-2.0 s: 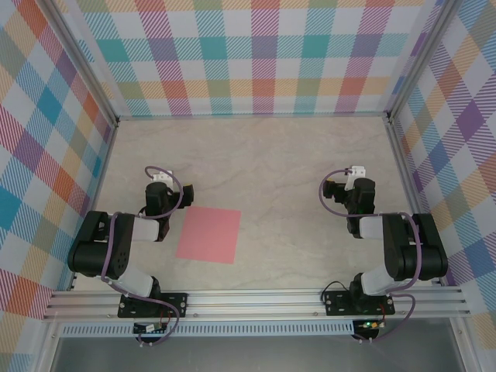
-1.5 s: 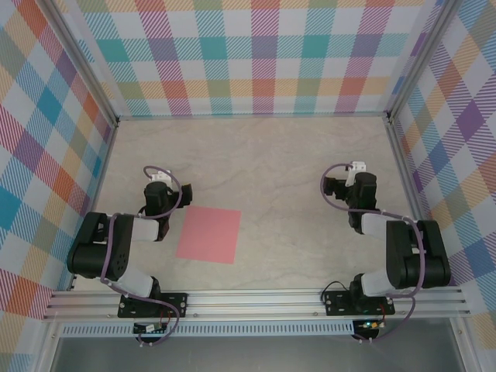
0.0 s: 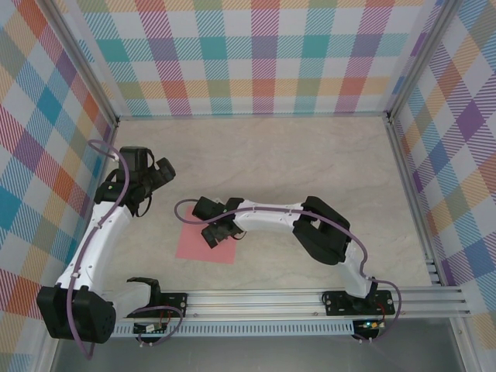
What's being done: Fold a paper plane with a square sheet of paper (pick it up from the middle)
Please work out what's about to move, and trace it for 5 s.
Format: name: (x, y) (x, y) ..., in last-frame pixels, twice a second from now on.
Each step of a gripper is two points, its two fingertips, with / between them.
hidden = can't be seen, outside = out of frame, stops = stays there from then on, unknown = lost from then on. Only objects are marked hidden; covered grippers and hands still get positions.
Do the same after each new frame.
pink paper sheet: (209, 234) (224, 229) (239, 224) (254, 220) (267, 222) (281, 227) (282, 227) (282, 226) (282, 226) (275, 224) (248, 215)
robot's left gripper: (138, 184)/(165, 169) (139, 185)/(165, 170) (141, 186)/(167, 171) (141, 187)/(167, 172) (142, 187)/(168, 172) (143, 188)/(169, 173) (144, 188)/(170, 174) (144, 188)/(170, 174) (144, 189)/(170, 174) (163, 201)/(186, 186) (200, 209)/(215, 198)
robot's right gripper: (214, 237)/(237, 222) (234, 235)/(254, 219) (262, 221)/(286, 210) (232, 217)/(258, 213) (249, 217)/(275, 217) (263, 221)/(290, 222) (267, 222)/(293, 224) (266, 223)/(293, 226) (270, 223)/(292, 226) (271, 220)/(275, 221) (246, 211)/(250, 213)

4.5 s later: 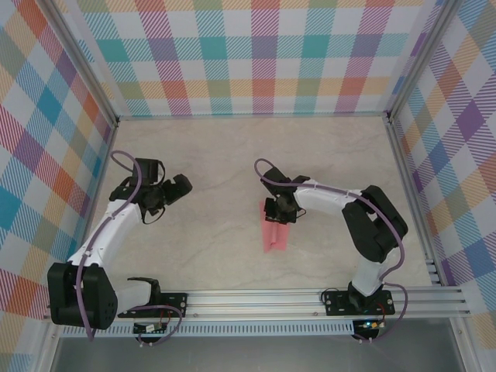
pink paper sheet: (275, 224) (248, 215) (257, 221) (260, 222) stops
robot's left gripper: (164, 201)/(186, 187) (200, 209)/(216, 198) (216, 215)/(231, 207) (217, 213)/(232, 205) (222, 210)/(238, 203) (228, 208)/(241, 202) (233, 212)/(242, 208) (239, 213)/(246, 210) (245, 214)/(249, 212) (248, 216)/(249, 215) (249, 215)/(250, 215)
robot's right gripper: (270, 220)/(275, 220) (246, 211)/(250, 213) (255, 218)/(264, 221) (258, 217)/(274, 220) (266, 217)/(278, 220) (264, 217)/(278, 221) (263, 218)/(278, 221) stops

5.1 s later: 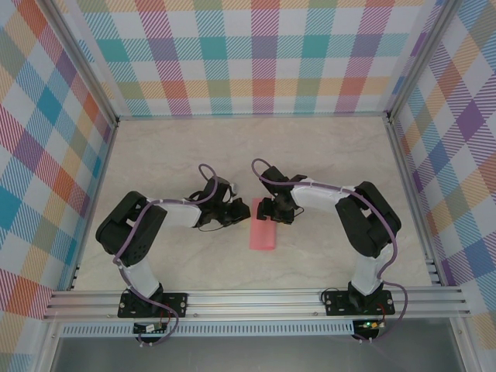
robot's right gripper: (263, 221)/(279, 224) (263, 221)/(279, 224) (263, 222)/(279, 224) (262, 218)/(278, 221) (266, 214)/(276, 217) (262, 220)/(265, 221) (264, 220)/(268, 221) (271, 223)/(275, 224) (267, 215)/(268, 215) (268, 217)/(269, 217) (280, 216)/(281, 216)

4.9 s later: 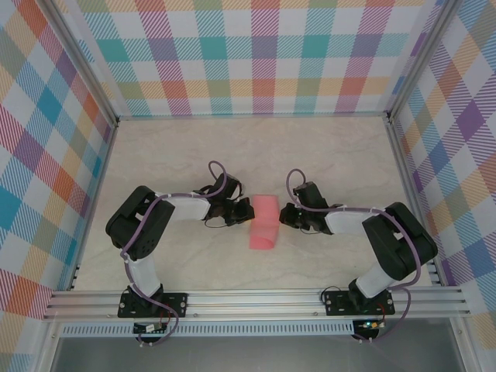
robot's right gripper: (281, 217)/(281, 217) (267, 210)/(267, 210) (273, 207)/(274, 207) (276, 203)/(276, 203) (271, 200)/(272, 200) (287, 193)/(287, 193) (274, 222)/(275, 222) (274, 229)/(274, 229) (270, 233)/(271, 233) (272, 242)/(273, 242) (270, 243)/(271, 243)

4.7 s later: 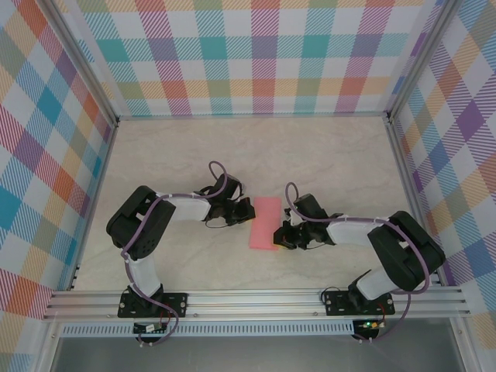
pink paper sheet: (266, 223) (266, 223) (265, 223) (265, 223) (260, 222) (254, 221) (248, 220) (245, 220) stops
robot's left gripper: (253, 220)/(253, 220) (253, 219)/(253, 219) (254, 217)/(254, 217) (238, 209)/(246, 207) (218, 220)/(226, 217) (225, 220)/(226, 220) (242, 231)/(242, 231) (248, 237)/(248, 237) stops
robot's right gripper: (272, 243)/(273, 243) (273, 245)/(274, 246) (281, 241)/(282, 242) (273, 241)/(273, 241) (251, 242)/(252, 242) (252, 227)/(252, 227) (252, 227)/(253, 227) (251, 226)/(252, 226) (251, 223)/(251, 223) (256, 209)/(257, 209) (265, 192)/(265, 192)

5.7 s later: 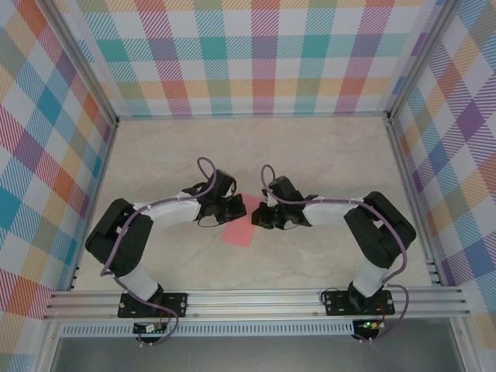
robot's left gripper: (244, 213)/(244, 213) (240, 215)/(240, 215) (240, 215)/(240, 215) (240, 214)/(240, 214) (217, 206)/(226, 201) (209, 225)/(223, 217) (212, 236)/(226, 227) (217, 239)/(232, 230) (221, 239)/(234, 231) (224, 236)/(235, 230) (227, 230)/(237, 224)
robot's right gripper: (252, 222)/(252, 222) (246, 233)/(247, 233) (243, 242)/(243, 243) (249, 248)/(250, 248) (247, 216)/(253, 217) (252, 208)/(260, 210) stops

